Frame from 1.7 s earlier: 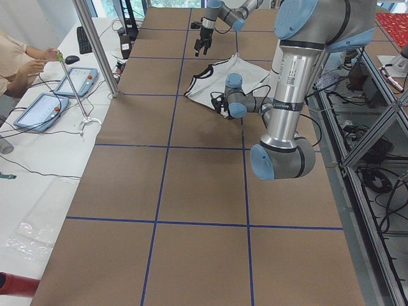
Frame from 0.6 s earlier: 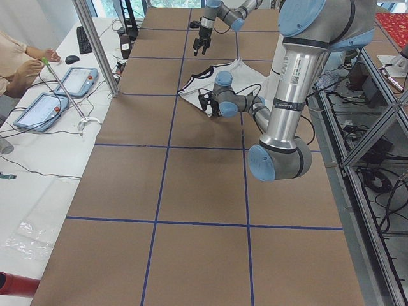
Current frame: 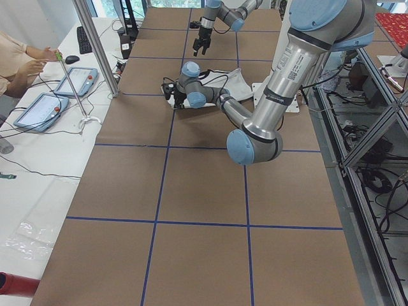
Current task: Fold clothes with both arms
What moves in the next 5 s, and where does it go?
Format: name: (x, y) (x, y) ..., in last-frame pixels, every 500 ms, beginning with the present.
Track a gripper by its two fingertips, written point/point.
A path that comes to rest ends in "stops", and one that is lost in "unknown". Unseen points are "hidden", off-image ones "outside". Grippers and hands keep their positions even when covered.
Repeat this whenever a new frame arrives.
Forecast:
white T-shirt with black trim: (209, 89) (204, 90) (198, 92) (194, 93) stops
robot's left gripper: (172, 107)/(172, 107) (152, 103)/(152, 103) (150, 108)/(149, 104) (154, 114)/(153, 107) (158, 118)/(157, 111) stops
robot's right gripper: (196, 57)/(203, 55) (195, 57)/(203, 55) (194, 59)/(201, 57) (198, 74)/(204, 70) (210, 81)/(211, 73) (218, 84)/(216, 75) (225, 85)/(222, 75) (228, 86)/(225, 76) stops

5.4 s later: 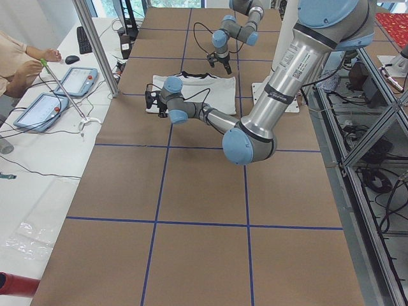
reacher stick with green handle: (67, 94) (70, 94) (74, 93) (75, 92) (75, 92) (72, 93) (69, 94) stops
robot's right gripper: (230, 75)/(225, 65) (227, 73)/(223, 63) (212, 81)/(208, 71) (200, 82)/(198, 72) (193, 75)/(191, 66) (199, 78)/(202, 70) (212, 84)/(219, 80) (223, 82)/(232, 79) (227, 83)/(235, 80) (225, 85)/(234, 81) (225, 85)/(231, 83)

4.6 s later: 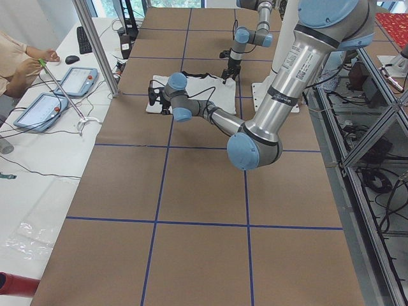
reacher stick with green handle: (66, 95) (67, 94) (68, 94) (69, 93) (71, 93) (72, 92) (74, 92) (74, 92) (74, 92) (71, 93) (68, 95)
robot's left gripper: (162, 113)/(161, 104) (163, 113)/(162, 105) (164, 112)/(163, 104) (189, 105)/(186, 96) (222, 107)/(217, 99) (237, 113)/(232, 106) (241, 114)/(236, 107) (241, 115)/(236, 108) (241, 116)/(236, 109) (239, 114)/(237, 111) (236, 108)/(236, 108)

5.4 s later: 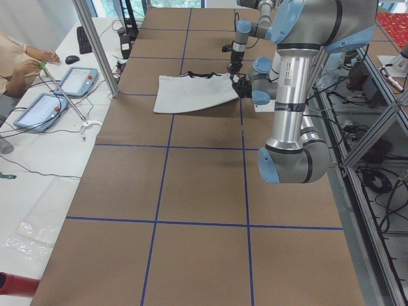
reacher stick with green handle: (67, 97) (70, 95) (72, 94) (75, 93) (72, 93) (70, 94) stops
robot's left gripper: (243, 94)/(243, 93) (247, 84)/(247, 84) (228, 79)/(228, 79) (209, 85)/(209, 85) (200, 89)/(200, 89) (191, 95)/(191, 95) (184, 99)/(184, 99) (175, 106)/(174, 102) (166, 109)/(163, 98) (164, 108)/(163, 97) (148, 119)/(152, 109)
robot's right gripper: (232, 79)/(233, 79) (236, 68)/(237, 67) (216, 64)/(217, 64) (201, 65)/(202, 65) (194, 71)/(195, 71) (186, 75)/(187, 75) (180, 79)/(181, 79) (173, 78)/(177, 78) (157, 65)/(168, 64) (160, 64)/(170, 62) (170, 53)/(174, 48)

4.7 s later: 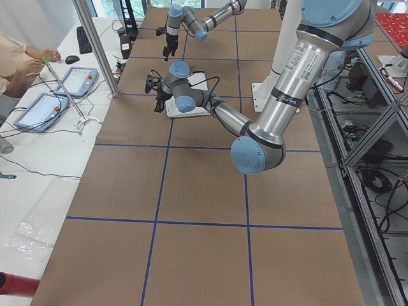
robot's left gripper: (157, 110)/(158, 99) (136, 132)/(144, 121) (115, 162)/(130, 148) (126, 188)/(142, 170) (141, 190)/(154, 171) (140, 185)/(152, 166) (141, 184)/(154, 165) (149, 191)/(160, 172) (161, 208)/(171, 188) (179, 213)/(186, 191) (177, 211)/(185, 189)
robot's right gripper: (166, 62)/(173, 58) (174, 41)/(176, 36) (185, 24)/(186, 20) (191, 16)/(192, 11) (195, 14)/(195, 9) (196, 15)/(196, 10) stops

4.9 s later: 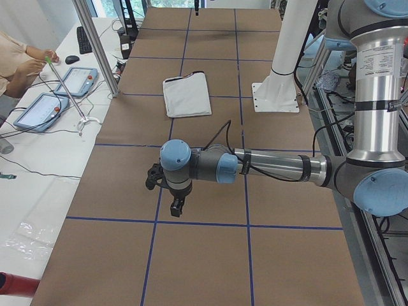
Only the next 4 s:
robot's left gripper: (179, 212)/(187, 191) (172, 208)/(180, 187) (169, 208)/(178, 187) (167, 211)/(177, 190) (166, 212)/(175, 191) (165, 211)/(175, 190) stops

